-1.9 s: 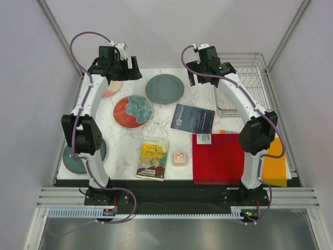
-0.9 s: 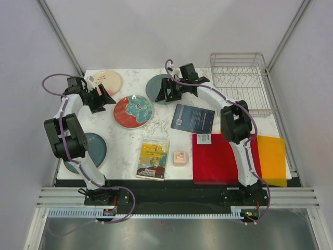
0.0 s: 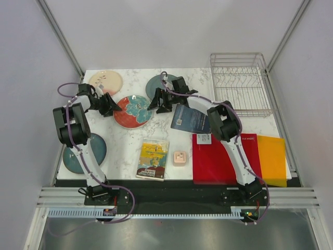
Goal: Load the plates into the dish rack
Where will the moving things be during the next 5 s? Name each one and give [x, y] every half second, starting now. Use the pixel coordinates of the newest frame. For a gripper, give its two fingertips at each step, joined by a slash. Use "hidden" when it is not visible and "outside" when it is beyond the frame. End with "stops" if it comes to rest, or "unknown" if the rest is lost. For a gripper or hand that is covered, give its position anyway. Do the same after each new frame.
red and teal floral plate: [134, 111] [138, 110] [141, 111] [141, 113] [154, 99] [204, 60] [255, 49] [265, 58] [263, 61] [260, 67] [261, 68]
robot's left gripper: [117, 114]/[122, 110] [124, 110]/[124, 110] [127, 112]/[127, 112] [128, 114]/[129, 112] [122, 108]/[128, 103] [134, 91]/[147, 91] [144, 90]/[157, 92] [144, 93]/[157, 95] [144, 94]/[157, 95] [145, 99]/[158, 100] [138, 97]/[150, 95]
robot's right gripper: [148, 110]/[156, 113] [146, 110]/[154, 114] [148, 110]/[154, 114] [152, 115]/[153, 116] [158, 111]/[158, 111] [218, 56]/[218, 56] [275, 53]/[276, 53] [274, 60]/[274, 60] [275, 64]/[275, 64] [263, 67]/[275, 66] [252, 48]/[271, 45]

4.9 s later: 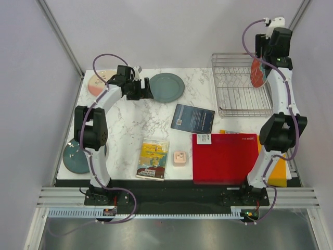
grey-green plate: [165, 87] [165, 87] [166, 88] [159, 95] [152, 102] [158, 101] [157, 101] [155, 89] [208, 51] [244, 48] [260, 60]
robot's left gripper: [139, 99]/[152, 97] [140, 94]/[149, 91] [151, 94]/[153, 92] [144, 102]/[144, 102] [135, 108]/[135, 108] [142, 106]/[142, 106] [142, 104]/[142, 102] [135, 99]/[138, 91] [130, 96]/[137, 90] [133, 95]/[145, 92] [133, 101]/[145, 99]
robot's right gripper: [261, 50]/[280, 48] [198, 68]/[211, 65] [192, 76]/[205, 74] [179, 91]/[189, 90] [169, 94]/[176, 96] [167, 96]/[171, 98] [169, 101]/[169, 101] [164, 90]/[164, 90] [219, 44]/[219, 44] [254, 47]/[254, 47] [274, 58]/[274, 58]

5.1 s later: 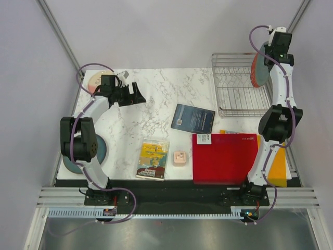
grey-green plate: [264, 64] [257, 68] stops
dark blue speckled plate: [85, 153] [85, 153] [85, 153] [85, 153] [85, 153] [85, 153] [85, 155] [110, 133] [149, 94] [172, 78] [232, 39]
robot's left gripper: [133, 103]/[145, 101] [128, 107]/[141, 106] [97, 115]/[114, 115] [93, 141]/[93, 141] [73, 127]/[92, 128] [64, 115]/[86, 114] [70, 116]/[92, 115] [82, 119]/[100, 117] [105, 118]/[115, 113] [108, 111]/[117, 105] [123, 107]/[135, 105]
robot's right gripper: [273, 61]/[273, 61] [263, 63]/[270, 63] [260, 51]/[276, 49] [195, 72]/[205, 67] [135, 119]/[141, 118] [107, 141]/[113, 140] [101, 147]/[101, 147] [126, 121]/[126, 121] [160, 96]/[160, 96] [180, 75]/[180, 75] [251, 31]/[251, 31]

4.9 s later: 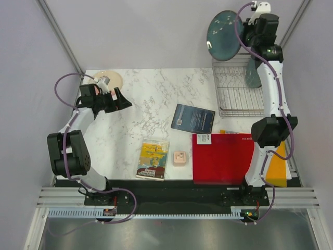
dark blue speckled plate: [225, 36] [250, 47] [257, 59] [253, 62] [256, 58] [261, 57] [259, 56] [252, 58] [254, 57] [255, 60] [250, 67]
robot's left gripper: [120, 107]/[131, 104] [124, 108]/[137, 106] [125, 109]/[138, 107] [125, 110]/[138, 108] [129, 111]/[141, 110] [129, 111]/[142, 110] [129, 112]/[141, 111] [129, 113]/[142, 112] [129, 113]/[142, 112] [129, 113]/[142, 112] [126, 109]/[140, 108]
robot's right gripper: [241, 35]/[241, 35] [265, 40]/[265, 40] [272, 52]/[272, 52] [264, 56]/[264, 56] [268, 51]/[268, 51] [274, 51]/[274, 51] [272, 50]/[272, 50] [264, 52]/[264, 52] [267, 51]/[267, 51] [268, 52]/[268, 52] [260, 61]/[262, 60]

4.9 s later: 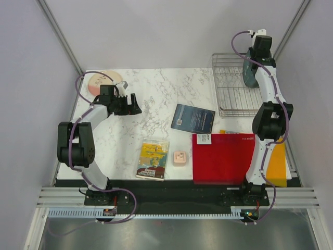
cream and pink plate: [105, 84] [105, 84] [105, 84] [105, 84] [120, 93] [134, 101] [134, 101] [135, 101] [140, 101] [146, 100] [190, 71]
robot's left gripper: [128, 112]/[141, 111] [99, 77]/[114, 76] [106, 89]/[112, 89] [107, 90]/[113, 91] [123, 96]/[128, 98] [141, 104]/[149, 106] [107, 100]/[115, 97] [114, 103]/[120, 99] [121, 102]/[121, 102] [126, 105]/[131, 100] [116, 101]/[128, 97]
robot's right gripper: [263, 60]/[263, 60] [251, 56]/[264, 53] [199, 67]/[208, 63] [176, 87]/[184, 84] [167, 94]/[175, 93] [163, 97]/[171, 97] [150, 102]/[156, 104] [148, 101]/[155, 103] [149, 98]/[154, 103] [150, 101]/[151, 102] [192, 70]/[194, 70]

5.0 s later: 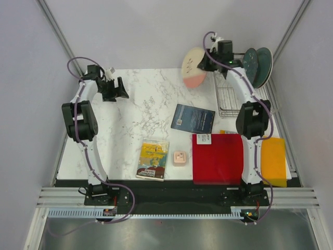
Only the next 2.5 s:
cream and pink plate: [195, 68] [229, 60] [250, 59] [247, 66] [245, 71] [243, 71]
robot's left gripper: [117, 100]/[129, 97] [139, 94]/[151, 96] [136, 96]/[149, 98] [135, 99]/[148, 101] [133, 96]/[147, 99] [132, 90]/[147, 93]
robot's right gripper: [197, 67]/[199, 67] [243, 49]/[246, 49] [252, 56]/[255, 55] [245, 67]/[249, 67] [247, 51]/[267, 49] [234, 67]/[254, 66]

